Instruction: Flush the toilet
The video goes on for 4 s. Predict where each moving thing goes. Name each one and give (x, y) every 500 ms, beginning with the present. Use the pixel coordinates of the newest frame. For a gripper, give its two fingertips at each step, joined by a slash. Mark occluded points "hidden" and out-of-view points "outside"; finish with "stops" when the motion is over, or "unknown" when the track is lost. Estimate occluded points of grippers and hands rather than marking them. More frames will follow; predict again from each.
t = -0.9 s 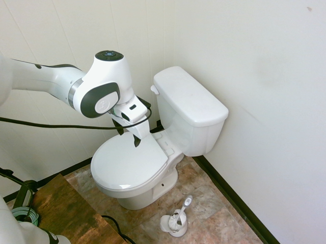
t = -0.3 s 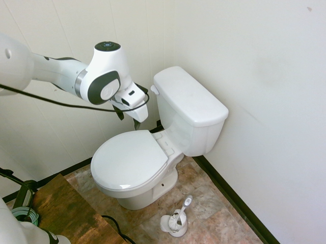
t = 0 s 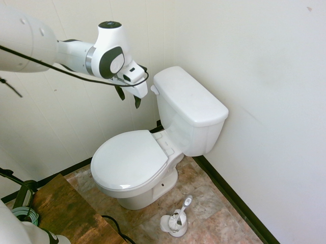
robot gripper: (123, 100)/(137, 108) (133, 87)/(146, 95) (138, 84)/(151, 91) (143, 85)/(152, 90) (149, 85)/(154, 88) (150, 85)/(153, 88) (151, 86)/(152, 87) stops

